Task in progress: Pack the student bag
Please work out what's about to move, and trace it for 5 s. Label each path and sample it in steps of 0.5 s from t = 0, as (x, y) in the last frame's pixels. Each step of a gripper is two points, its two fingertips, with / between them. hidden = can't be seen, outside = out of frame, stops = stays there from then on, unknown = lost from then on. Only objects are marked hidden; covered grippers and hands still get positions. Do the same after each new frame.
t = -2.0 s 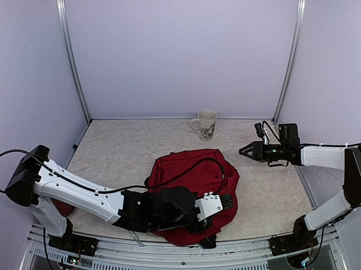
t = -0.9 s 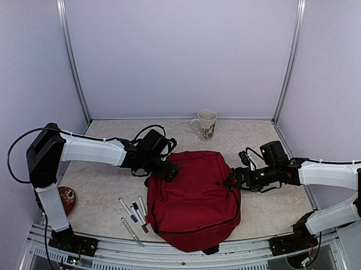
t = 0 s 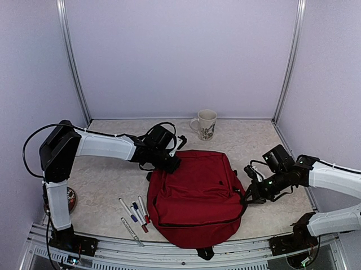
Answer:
red backpack: (195, 198) (226, 182) (239, 183) (238, 188) (231, 189) (227, 191) (232, 185) (226, 184) (225, 187) (224, 189) (220, 185)
robot's left gripper: (178, 166)/(178, 166) (191, 165)/(192, 165) (220, 194)/(220, 194) (223, 172)/(237, 194) (188, 164)/(204, 172) (192, 175)/(193, 176) (228, 209)/(228, 209) (234, 206)/(241, 229) (188, 142)/(206, 151) (185, 159)/(200, 165) (183, 167)/(183, 167)
robot's right gripper: (242, 201)/(242, 201) (261, 144)/(261, 144) (244, 138)/(244, 138) (239, 133)/(257, 132) (258, 178)/(277, 179) (264, 171)/(264, 171) (215, 137)/(215, 137) (196, 127)/(206, 124) (237, 160)/(251, 159) (243, 187)/(258, 188) (241, 168)/(242, 167)

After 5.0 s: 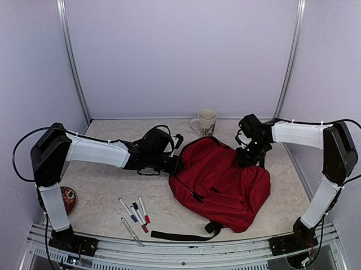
robot's left gripper: (183, 167)/(183, 167) (163, 162)/(181, 167) (173, 177)/(193, 183) (171, 186)/(192, 191) (174, 194)/(191, 195) (184, 194)/(185, 194) stops
robot's right gripper: (240, 165)/(243, 165) (233, 157)/(239, 154) (214, 192)/(217, 189) (210, 203)/(215, 199) (209, 202)/(209, 202) (213, 193)/(213, 193) (213, 196)/(214, 195) (206, 195)/(209, 191) (216, 197)/(219, 195) (210, 204)/(214, 200) (207, 203)/(212, 198)

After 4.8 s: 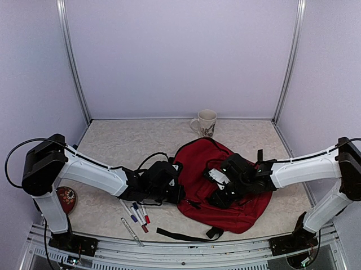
red backpack: (223, 186) (223, 186) (223, 186) (223, 186) (223, 186) (222, 186) (222, 186) (222, 186) (222, 186) (223, 186) (230, 186)
robot's left gripper: (184, 194)/(184, 194) (184, 194)/(184, 194) (183, 194)/(184, 194) (183, 194)/(184, 194) (183, 194)/(183, 194) (182, 194)/(183, 194) (182, 194)/(182, 194) (182, 193)/(182, 193) (182, 191)/(182, 191) (180, 190)/(181, 190) (197, 176)/(216, 193)
robot's right gripper: (209, 203)/(213, 199) (210, 199)/(212, 197) (209, 201)/(211, 199) (211, 198)/(211, 198) (215, 194)/(215, 194) (211, 198)/(213, 197) (206, 200)/(209, 197) (215, 191)/(215, 191) (236, 172)/(236, 172) (243, 156)/(243, 156) (237, 156)/(237, 156)

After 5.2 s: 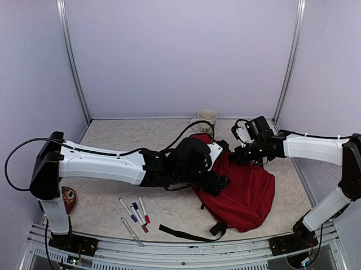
red backpack: (233, 186) (227, 186) (222, 186) stops
robot's left gripper: (209, 165)/(228, 182) (191, 162)/(209, 179) (158, 150)/(179, 157) (210, 173)/(228, 188) (199, 171)/(206, 175) (206, 175)/(206, 175) (206, 175)/(206, 175) (204, 173)/(204, 173) (205, 174)/(205, 174) (207, 173)/(207, 173) (209, 169)/(209, 169)
robot's right gripper: (235, 156)/(236, 156) (236, 155)/(236, 155) (236, 155)/(236, 155) (236, 153)/(236, 153) (236, 153)/(236, 153) (224, 147)/(244, 146) (217, 177)/(233, 178) (223, 176)/(236, 176) (242, 176)/(253, 175) (226, 164)/(242, 162) (229, 160)/(246, 160)

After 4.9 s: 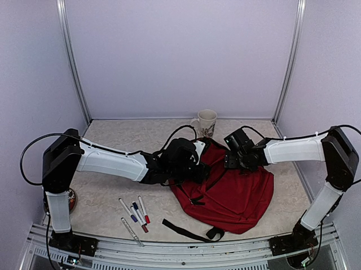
red backpack: (223, 186) (223, 186) (222, 186) (211, 183) (204, 183) (203, 184) (203, 184) (202, 183) (201, 183) (198, 183) (198, 183)
robot's left gripper: (209, 169)/(209, 169) (210, 168)/(210, 168) (202, 164)/(202, 164) (220, 164)/(220, 164) (197, 166)/(197, 166) (186, 170)/(186, 170) (184, 169)/(184, 169) (182, 168)/(182, 168) (177, 170)/(186, 168) (134, 168)/(157, 162) (113, 199)/(129, 191)
robot's right gripper: (229, 159)/(248, 160) (240, 157)/(240, 157) (233, 151)/(234, 151) (213, 128)/(213, 127) (214, 132)/(226, 126) (196, 166)/(212, 160) (192, 170)/(213, 161) (216, 166)/(217, 166) (214, 157)/(214, 157) (212, 157)/(212, 157) (211, 159)/(211, 159)

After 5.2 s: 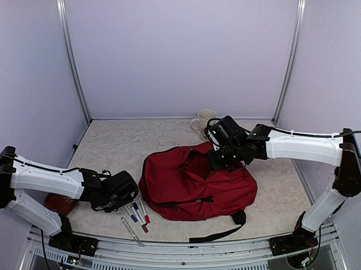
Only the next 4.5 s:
purple-capped marker: (128, 210) (131, 210) (132, 209) (132, 209) (132, 209) (127, 210) (126, 196) (129, 183) stops
robot's left gripper: (115, 202)/(128, 195) (124, 201)/(126, 200) (119, 196)/(119, 196) (117, 209)/(135, 200) (120, 209)/(130, 204) (116, 201)/(120, 200) (117, 189)/(119, 188) (122, 172)/(136, 171) (122, 181)/(133, 181) (123, 182)/(126, 182)
robot's right gripper: (211, 160)/(211, 160) (212, 160)/(212, 160) (213, 158)/(213, 158) (214, 158)/(214, 158) (215, 158)/(215, 158) (217, 158)/(217, 158) (219, 156)/(219, 156) stops

